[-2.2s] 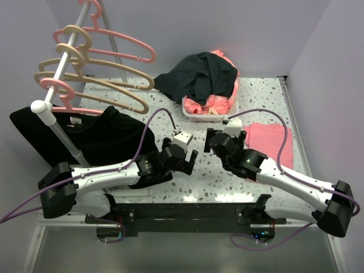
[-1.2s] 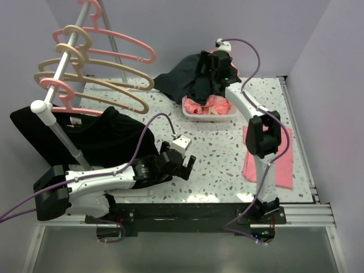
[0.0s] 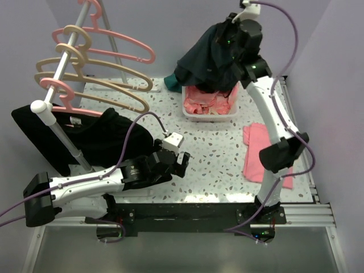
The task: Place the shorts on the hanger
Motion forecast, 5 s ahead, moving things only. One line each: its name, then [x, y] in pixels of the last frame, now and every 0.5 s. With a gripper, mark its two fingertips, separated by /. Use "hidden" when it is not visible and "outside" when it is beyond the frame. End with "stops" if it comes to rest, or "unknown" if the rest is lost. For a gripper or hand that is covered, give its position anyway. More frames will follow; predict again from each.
dark navy shorts: [209, 59] [239, 81] [227, 117] [215, 134] [211, 134] [206, 135] [202, 135] [202, 132] [202, 130] stops
robot's left gripper: [169, 154]/[188, 163] [174, 147]/[192, 157] [188, 159]/[202, 171] [199, 163]/[214, 173] [207, 163]/[215, 167] [179, 147]/[179, 147] [189, 124]/[189, 124] [198, 105]/[198, 105] [203, 103]/[203, 103] stops
robot's right gripper: [220, 24]/[220, 24] [254, 26]/[254, 26] [200, 100]/[219, 98] [237, 124]/[256, 130] [238, 133]/[257, 139] [237, 143]/[252, 149] [216, 166]/[229, 169] [203, 166]/[216, 168] [196, 165]/[208, 167] [204, 162]/[214, 164] [203, 165]/[213, 167]

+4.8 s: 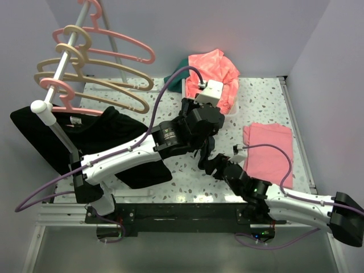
dark navy shorts: [202, 127] [202, 127] [210, 125] [238, 131] [233, 149] [233, 154] stops
robot's left gripper: [201, 104]/[201, 104] [201, 104]/[201, 104] [196, 89]/[196, 89] [186, 94]/[186, 94] [189, 139]/[198, 143] [190, 149]/[204, 158] [183, 167]/[194, 178] [186, 172]/[196, 183] stops
robot's right gripper: [204, 162]/[214, 164] [206, 161]/[211, 162] [248, 103]/[248, 103] [257, 80]/[257, 80] [237, 134]/[249, 135] [220, 102]/[234, 102] [154, 76]/[163, 66] [138, 97]/[144, 86] [133, 100]/[139, 88] [130, 96]/[138, 83] [119, 101]/[125, 88]

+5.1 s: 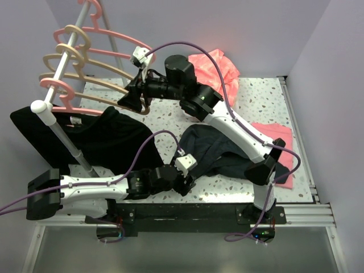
dark navy shorts: [233, 154] [233, 154] [233, 154] [233, 154] [233, 154] [233, 154] [232, 154] [231, 153] [228, 149] [224, 146] [225, 146]
beige plastic hanger: [92, 86] [81, 86] [93, 79] [122, 81] [164, 86] [227, 94] [245, 120] [250, 122] [247, 128] [232, 139] [219, 141]
robot's left gripper: [186, 172]/[195, 184] [186, 173]/[195, 184] [186, 170]/[196, 182] [187, 167]/[198, 179] [187, 165]/[198, 177] [189, 165]/[199, 175] [185, 174]/[196, 184] [189, 168]/[192, 169] [189, 130]/[189, 130] [196, 115]/[196, 115] [196, 117]/[196, 117]
robot's right gripper: [119, 102]/[125, 89] [123, 100]/[123, 99] [134, 92]/[134, 91] [162, 104]/[163, 104] [202, 112]/[203, 112] [255, 131]/[255, 130] [262, 149]/[263, 149] [266, 152]/[267, 152] [265, 154]/[266, 154] [255, 166]/[256, 165] [239, 164]/[240, 164]

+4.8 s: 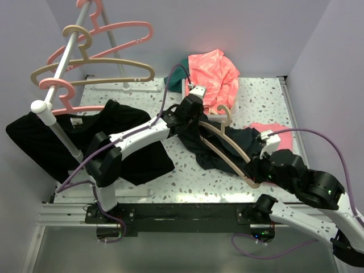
dark navy shorts: [224, 146] [228, 147] [227, 146] [224, 144] [220, 143] [220, 143] [220, 143] [220, 143] [220, 143] [220, 143] [215, 140]
beige plastic hanger: [221, 140] [215, 141] [211, 139] [210, 137] [209, 135] [207, 135] [205, 135] [205, 134] [206, 134] [206, 134] [205, 126]
robot's left gripper: [196, 117]/[196, 117] [202, 120]/[202, 120] [190, 122]/[200, 128] [204, 121]/[214, 129] [209, 116]/[211, 118] [205, 119]/[208, 121] [204, 117]/[207, 119] [204, 116]/[207, 118] [205, 115]/[207, 117] [205, 115]/[207, 117] [204, 110]/[206, 112]
robot's right gripper: [243, 166]/[244, 165] [228, 162]/[229, 162] [220, 160]/[221, 160] [219, 160]/[219, 160] [227, 151]/[239, 148] [229, 143]/[244, 145] [229, 155]/[239, 157] [228, 155]/[235, 157] [227, 156]/[234, 158] [225, 150]/[231, 151] [230, 143]/[230, 143]

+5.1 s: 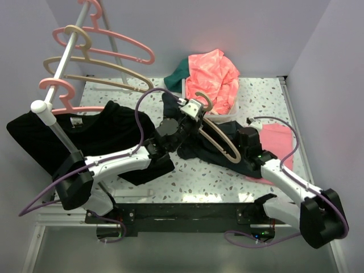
dark navy shorts: [214, 139] [208, 133] [207, 132] [208, 132] [216, 129] [231, 127] [226, 129] [220, 138] stops
beige plastic hanger: [205, 125] [205, 117] [204, 115] [204, 115] [214, 109] [224, 101] [225, 106] [210, 115] [210, 111] [213, 112] [214, 113]
robot's left gripper: [203, 107]/[205, 108] [201, 96]/[204, 97] [199, 95]/[202, 96] [199, 97]/[202, 98] [216, 87]/[219, 88] [230, 87]/[233, 88] [230, 91]/[233, 93] [213, 101]/[216, 103] [213, 97]/[215, 99] [216, 100]/[219, 101] [219, 101]/[221, 103]
robot's right gripper: [232, 142]/[232, 142] [245, 140]/[245, 140] [253, 144]/[253, 144] [250, 136]/[250, 136] [243, 115]/[243, 115] [260, 93]/[260, 93] [248, 106]/[266, 111] [244, 137]/[267, 137] [252, 152]/[272, 157] [243, 151]/[258, 151] [237, 145]/[244, 144]

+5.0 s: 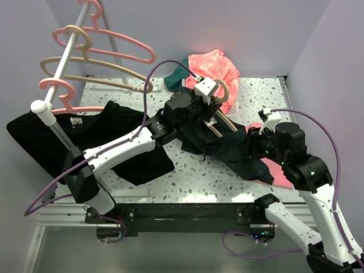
dark navy shorts: [220, 137] [220, 137] [220, 138] [212, 131] [202, 128] [195, 135] [190, 142] [181, 140] [171, 133] [159, 125] [138, 117]
beige plastic hanger: [214, 113] [215, 114] [219, 113] [206, 104] [193, 104] [184, 113] [177, 125] [166, 120] [154, 109] [140, 98] [120, 91]
robot's left gripper: [220, 102]/[222, 104] [221, 103]/[223, 104] [216, 96]/[229, 111] [214, 154]/[222, 173] [209, 164]/[218, 181] [210, 163]/[219, 179] [211, 165]/[220, 181] [211, 166]/[220, 182] [213, 168]/[221, 184] [216, 169]/[224, 185] [217, 171]/[225, 187]
robot's right gripper: [237, 145]/[244, 143] [236, 144]/[237, 144] [240, 143]/[241, 143] [232, 131]/[233, 131] [224, 126]/[225, 125] [228, 138]/[228, 137] [219, 144]/[220, 143] [211, 138]/[212, 137] [204, 125]/[205, 124] [185, 111]/[185, 110] [164, 97]/[165, 96]

